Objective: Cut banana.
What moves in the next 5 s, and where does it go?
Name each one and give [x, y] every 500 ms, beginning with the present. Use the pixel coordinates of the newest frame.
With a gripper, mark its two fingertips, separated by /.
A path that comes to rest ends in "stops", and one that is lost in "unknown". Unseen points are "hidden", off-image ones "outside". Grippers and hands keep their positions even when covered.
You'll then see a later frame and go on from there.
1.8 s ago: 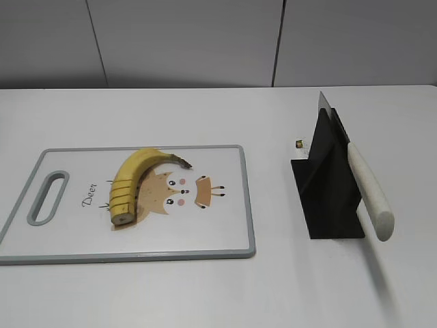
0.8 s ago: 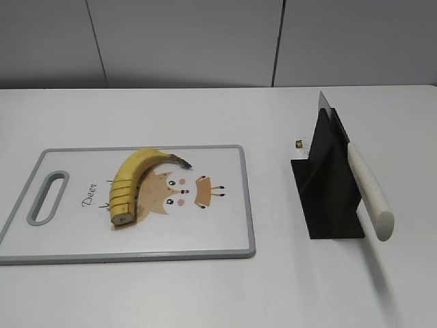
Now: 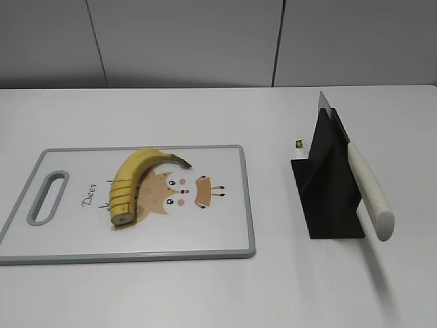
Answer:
robot's right gripper: outside outside outside outside [384, 183]/outside [354, 177]/[409, 173] [349, 204]/[400, 197] [352, 215]/[390, 210] [353, 215]/[384, 211] [360, 212]/[375, 211] [360, 212]/[375, 211]

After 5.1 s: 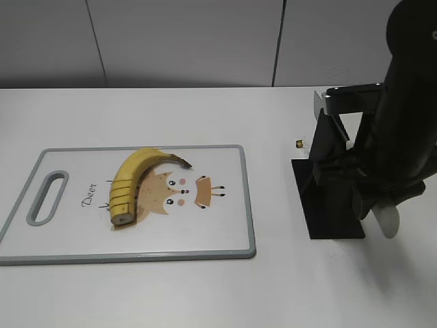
white-handled knife: [352, 156] [365, 139] [380, 118] [381, 84] [348, 64] [302, 41] [258, 65] [214, 96] [178, 115] [164, 115] [162, 124]
robot's left gripper: outside outside outside outside outside outside outside outside [67, 66]/[67, 108] [80, 98]/[77, 134] [82, 121]/[81, 136]
robot's right gripper: [361, 211]/[375, 209] [373, 186]/[389, 185] [388, 160]/[405, 160] [400, 126]/[417, 125] [382, 109]/[396, 103] [342, 79]/[352, 72] [308, 91]/[313, 82] [275, 111]/[277, 102] [246, 129]/[246, 120] [228, 129]/[228, 121] [225, 142]/[225, 133]

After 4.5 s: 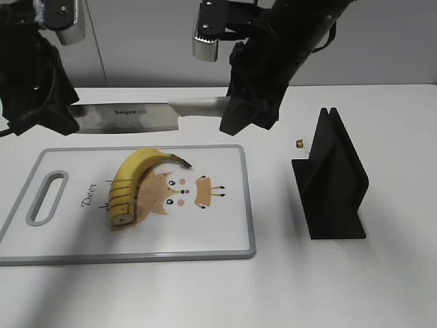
white-handled knife: [164, 114] [163, 124] [160, 128] [158, 132] [159, 146] [161, 155] [161, 157] [162, 159] [160, 156] [162, 159] [165, 174]
robot's left gripper: [80, 97]/[77, 133] [83, 119]/[81, 136] [83, 124]/[81, 140] [78, 133]/[78, 134] [83, 148]/[83, 149] [91, 159]/[91, 160] [95, 167]/[95, 168] [95, 167]/[95, 168] [95, 163]/[94, 164] [96, 166]/[96, 167] [104, 181]/[104, 183]
robot's right gripper: [228, 129]/[228, 120] [225, 142]/[225, 133] [223, 142]/[224, 133] [219, 143]/[219, 135] [216, 159]/[217, 151] [215, 168]/[217, 161] [215, 171]/[216, 164] [214, 171]/[215, 163] [214, 167]/[215, 160] [214, 173]/[215, 166] [216, 194]/[217, 186]

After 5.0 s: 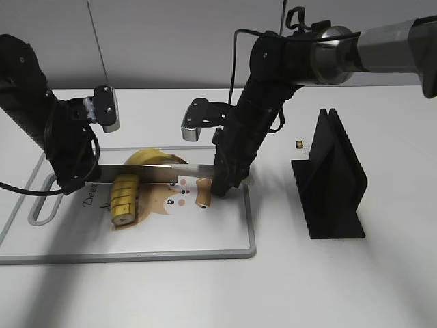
white-handled knife: [165, 174] [162, 149] [158, 123] [154, 115] [151, 118] [166, 105] [196, 80] [235, 96] [287, 80] [342, 76] [370, 95]
robot's left gripper: [104, 181]/[104, 183] [103, 172]/[103, 174] [90, 133]/[90, 135] [80, 112]/[80, 114] [91, 74]/[103, 113] [6, 44]/[44, 72] outside outside outside outside outside
robot's right gripper: [216, 194]/[217, 186] [216, 188]/[217, 181] [214, 151]/[215, 143] [217, 127]/[218, 119] [212, 130]/[212, 122] [224, 118]/[226, 110] [233, 98]/[240, 93] [266, 138]/[275, 135] [296, 111]/[308, 109] [367, 99]/[380, 99] [386, 134]/[400, 135]

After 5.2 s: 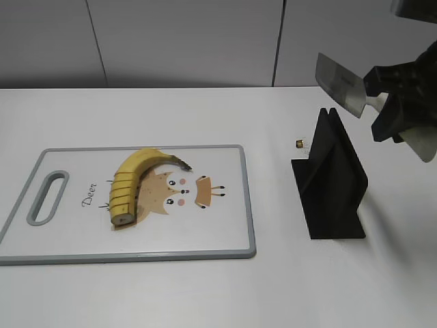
white-handled knife: [373, 102] [367, 121] [365, 134] [360, 151] [354, 163] stops
robot's right gripper: [384, 134]/[399, 135] [380, 143]/[394, 145] [375, 170]/[389, 171] [368, 185]/[384, 187] [348, 178]/[398, 183] [402, 143]/outside outside outside outside stops

